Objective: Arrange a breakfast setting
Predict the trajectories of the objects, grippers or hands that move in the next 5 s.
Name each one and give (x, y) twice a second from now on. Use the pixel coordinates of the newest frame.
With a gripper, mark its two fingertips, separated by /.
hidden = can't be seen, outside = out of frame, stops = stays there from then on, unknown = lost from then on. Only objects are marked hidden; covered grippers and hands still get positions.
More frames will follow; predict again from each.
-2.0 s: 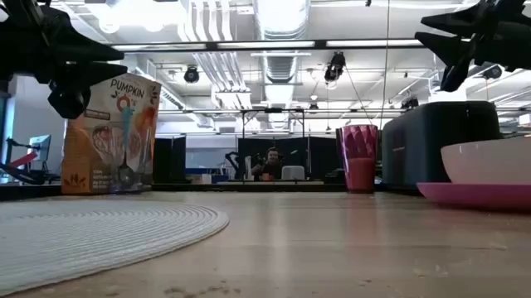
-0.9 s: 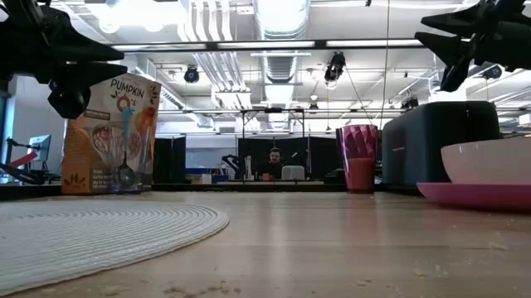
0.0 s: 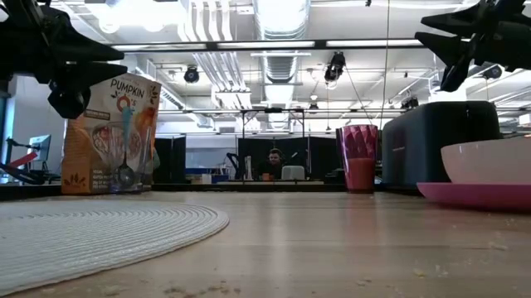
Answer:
robot's left gripper: (127, 68)/(125, 58) (127, 69)/(125, 58) (127, 68)/(125, 58) (127, 69)/(125, 58) (127, 68)/(125, 58) (127, 69)/(125, 58) (127, 68)/(125, 58) (119, 62)/(114, 49) (109, 75)/(106, 67) (39, 140)/(29, 133) outside

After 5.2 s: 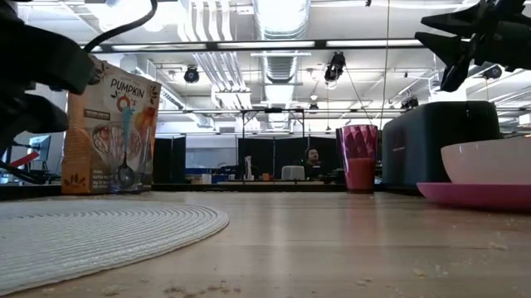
round white woven placemat: (58, 243) (73, 245) (116, 244) (175, 229) (233, 215) (263, 211) (274, 212) (264, 213) stops
robot's left gripper: outside outside (86, 229)/(73, 231) (184, 227)/(180, 229) (233, 207)/(233, 209) (273, 206)/(274, 208) (265, 208)/(266, 209) (259, 189)/(260, 189) (231, 158)/(232, 156) (163, 123)/(159, 120) (141, 110)/(144, 110)

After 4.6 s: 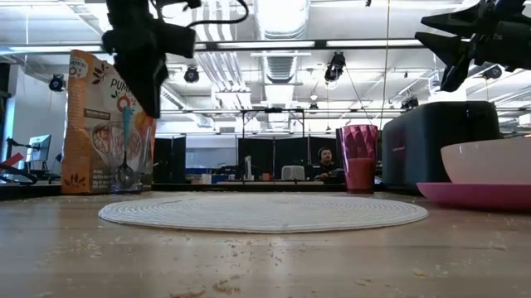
clear tumbler: (129, 158) (129, 158) (129, 158) (129, 158) (132, 158) (135, 158) (151, 158) (186, 159) (221, 160) (237, 159) (242, 160)
spoon with teal handle: (125, 150) (125, 150) (125, 150) (126, 150) (128, 150) (130, 150) (145, 150) (177, 152) (210, 153) (225, 152) (231, 152)
orange cereal bag: (109, 128) (109, 128) (109, 128) (109, 128) (104, 128) (100, 128) (99, 128) (103, 128) (108, 128) stops
robot's left gripper: (155, 117)/(151, 116) (139, 112)/(142, 112) (136, 119)/(139, 120) (135, 115)/(139, 118) (130, 132)/(134, 136) (134, 134)/(135, 134) (155, 132)/(155, 132) (190, 136)/(190, 136) (221, 138)/(221, 138) (232, 137)/(232, 137) (233, 136)/(232, 136)

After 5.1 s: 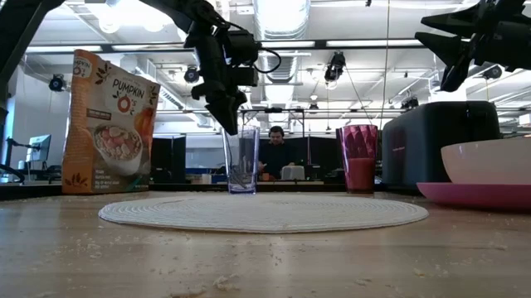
robot's left gripper: (233, 134)/(231, 134) (227, 118)/(225, 117) (198, 74)/(195, 66) (174, 86)/(170, 77) (201, 75)/(199, 67) (201, 79)/(198, 71) stops
robot's right gripper: (417, 29)/(413, 39) (417, 29)/(413, 39) (417, 29)/(413, 39) (417, 29)/(413, 39) (416, 32)/(412, 42) (413, 38)/(411, 46) outside/(423, 11) (409, 32)/(408, 42) (402, 9)/(400, 21) (374, 44)/(379, 50) (364, 63)/(377, 69)

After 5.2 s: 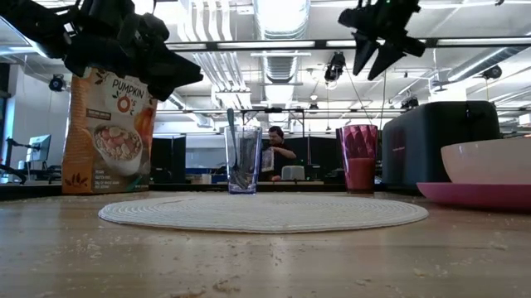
pink tumbler with drink: (359, 158) (359, 158) (359, 158) (360, 157) (357, 154) (341, 148) (314, 139) (295, 134) (292, 133) (291, 138) (286, 146)
robot's left gripper: (203, 79)/(201, 73) (203, 80)/(200, 74) (203, 80)/(201, 74) (203, 80)/(201, 74) (203, 80)/(201, 73) (202, 81)/(200, 74) (206, 69)/(203, 62) (212, 43)/(210, 34) (215, 24)/(213, 15) (213, 30)/(211, 21) (212, 30)/(210, 21)
robot's right gripper: (356, 72)/(368, 77) (357, 98)/(368, 99) (355, 129)/(365, 128) (353, 141)/(356, 140) (346, 132)/(346, 132) (333, 123)/(333, 123) (308, 108)/(308, 108) (292, 102)/(292, 102) (291, 103)/(291, 103) (288, 120)/(288, 120) (283, 115)/(283, 115)

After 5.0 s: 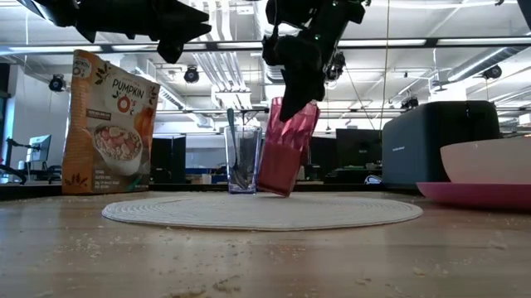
robot's left gripper: (212, 30)/(210, 21) (212, 31)/(210, 22) (212, 31)/(210, 22) (212, 31)/(210, 22) (211, 34)/(209, 25) (211, 35)/(209, 27) (211, 36)/(209, 28) (210, 41)/(207, 33) (209, 43)/(207, 35) stops
robot's right gripper: (283, 115)/(283, 115) (282, 112)/(282, 112) (288, 115)/(288, 115) (287, 114)/(287, 115) (285, 110)/(287, 113) (283, 76)/(284, 80) (361, 79)/(364, 82) (426, 103)/(433, 104) (451, 120)/(461, 120) (448, 139)/(459, 139) (459, 166)/(467, 165)

